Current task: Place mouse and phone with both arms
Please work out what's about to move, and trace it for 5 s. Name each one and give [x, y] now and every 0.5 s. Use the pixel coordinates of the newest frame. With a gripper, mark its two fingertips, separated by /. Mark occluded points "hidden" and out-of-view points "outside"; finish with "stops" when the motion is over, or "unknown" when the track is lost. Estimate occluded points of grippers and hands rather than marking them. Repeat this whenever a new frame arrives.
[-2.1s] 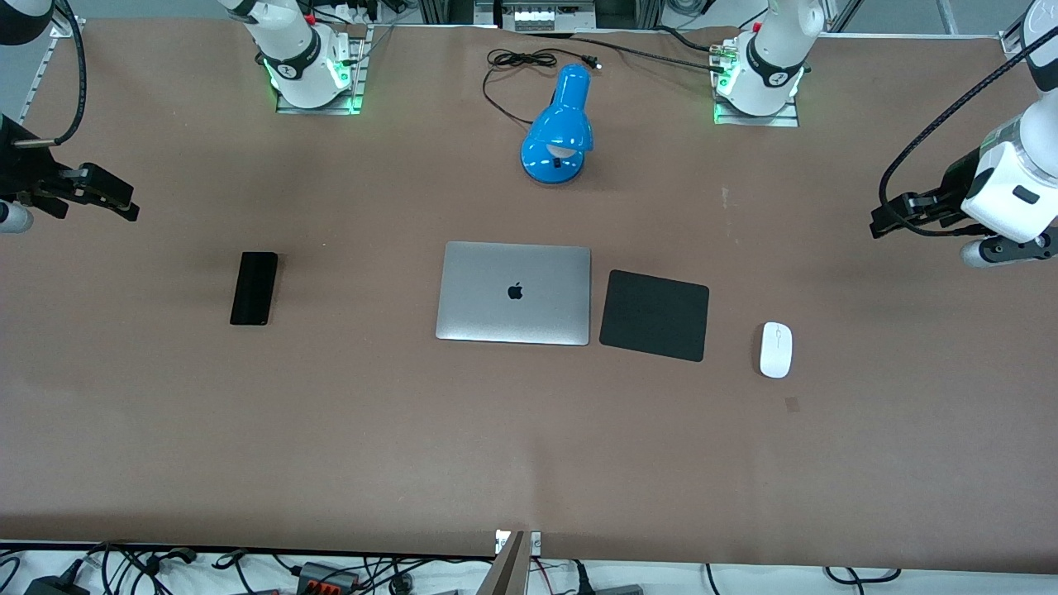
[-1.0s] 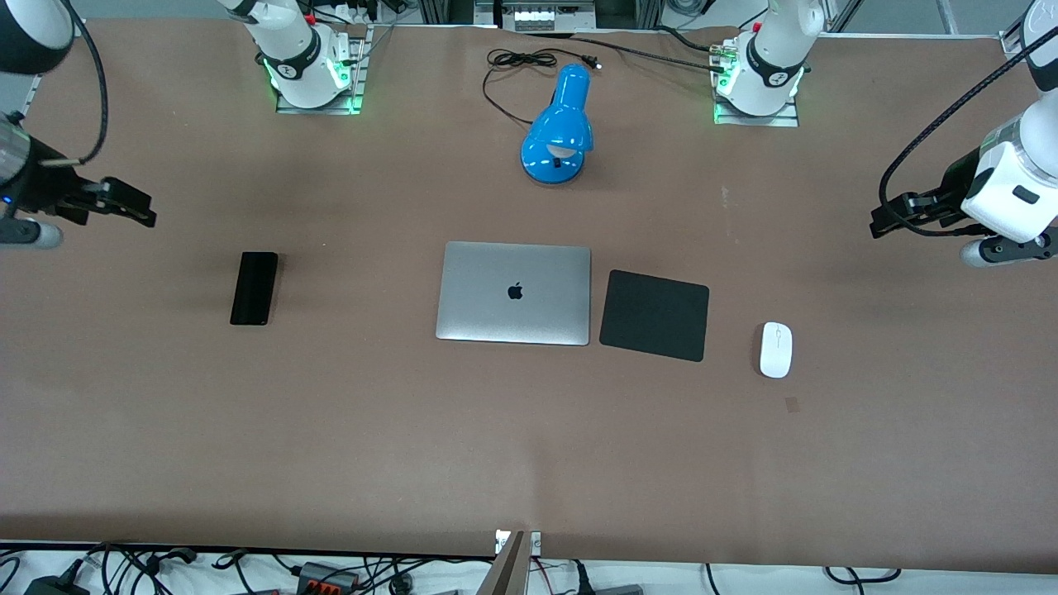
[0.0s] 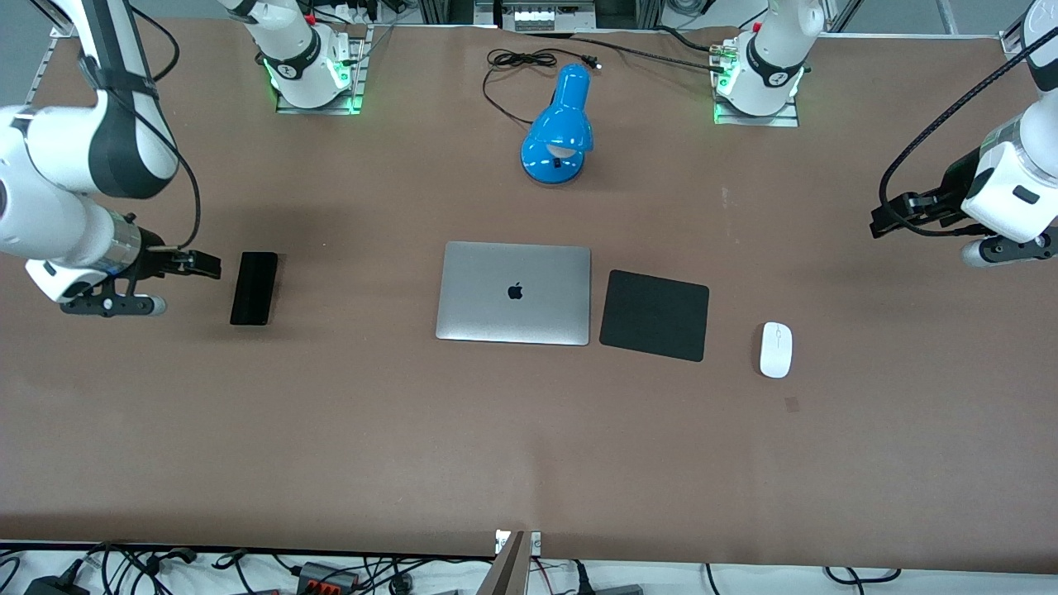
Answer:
robot's left gripper: [874, 232]/[936, 223] [874, 232]/[937, 223] [874, 232]/[937, 222] [874, 232]/[937, 222] [879, 232]/[941, 222] [881, 233]/[942, 222] [855, 259]/[914, 251] [770, 333]/[818, 331] [760, 346]/[806, 352] [757, 347]/[801, 357] [751, 350]/[794, 359]
robot's right gripper: [166, 274]/[217, 275] [175, 286]/[223, 288] [176, 287]/[224, 289] [178, 286]/[226, 288] [179, 286]/[226, 289] [198, 294]/[244, 295] [219, 291]/[262, 292] [227, 292]/[269, 294] [228, 288]/[269, 291] stops

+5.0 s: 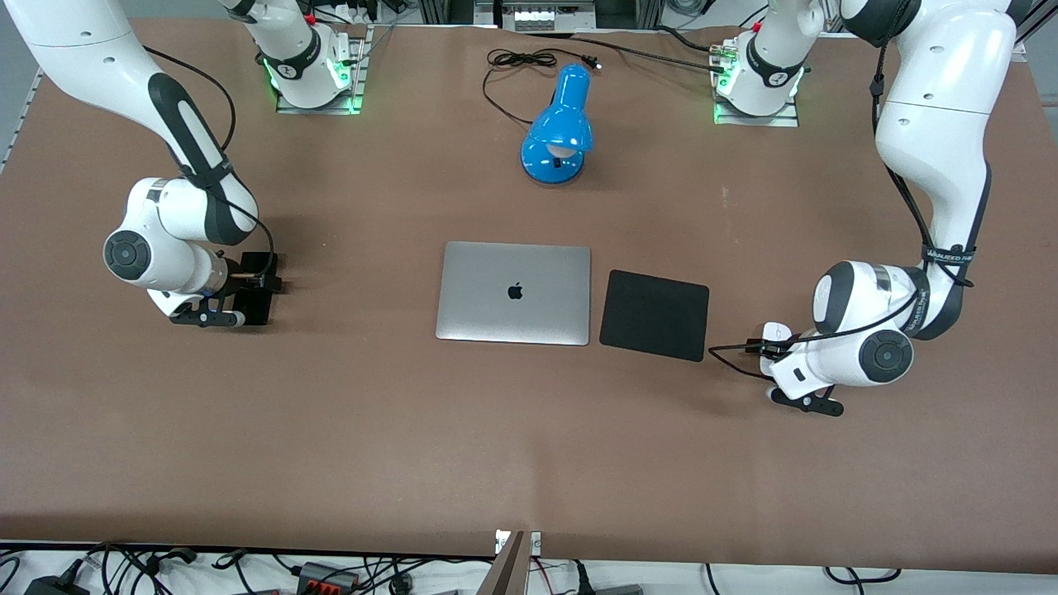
black smartphone: [255, 288] [255, 288] [255, 284] [255, 289] [331, 291] [383, 293] [399, 298] stops
white computer mouse: [775, 349] [775, 349] [760, 343] [682, 317] [664, 313] stops
robot's left gripper: [751, 350]/[794, 359] [757, 349]/[791, 358] [745, 346]/[773, 354] [657, 319]/[686, 321] [648, 314]/[675, 317] [677, 325]/[723, 325] [798, 317]/[850, 310] [833, 253]/[894, 248] [820, 253]/[881, 247] [790, 237]/[851, 228] [848, 235]/[908, 225]
robot's right gripper: [235, 285]/[275, 287] [238, 285]/[271, 287] [239, 282]/[272, 284] [232, 287]/[268, 286] [317, 291]/[352, 291] [363, 289]/[398, 292] [380, 292]/[413, 297] [383, 293]/[416, 299] [376, 300]/[418, 308] [318, 291]/[368, 301] [206, 300]/[263, 306]

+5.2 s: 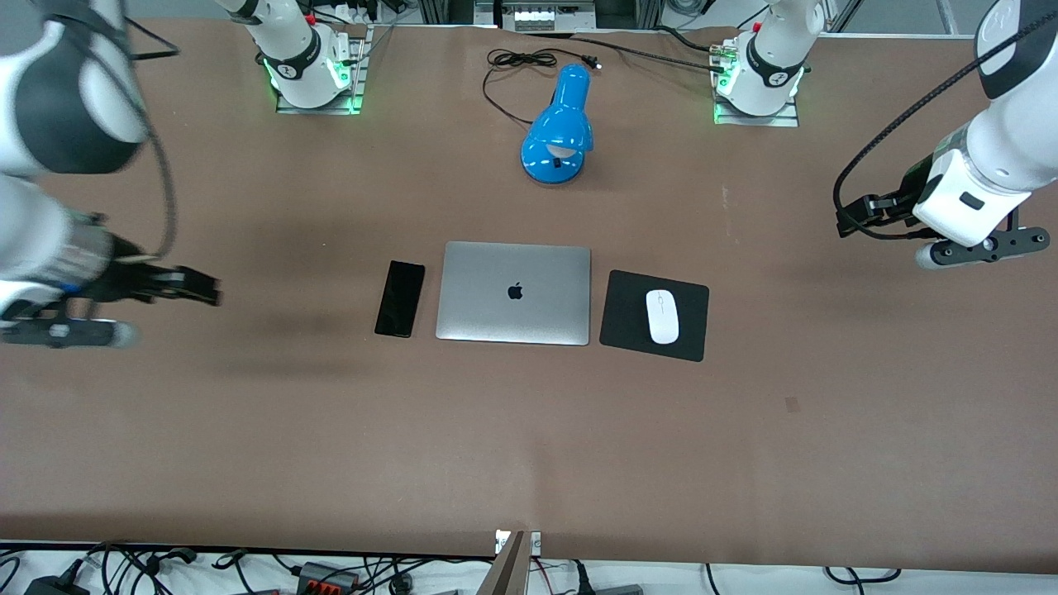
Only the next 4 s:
robot's left gripper: [841, 232]/[902, 222] [857, 246]/[917, 235] [851, 240]/[912, 230] stops
robot's right gripper: [160, 297]/[220, 300] [39, 279]/[107, 281] [52, 268]/[119, 267] [69, 228]/[133, 226] [72, 226]/[136, 224] [67, 220]/[130, 222] [70, 219]/[135, 215] [55, 218]/[120, 216] [73, 218]/[138, 216]

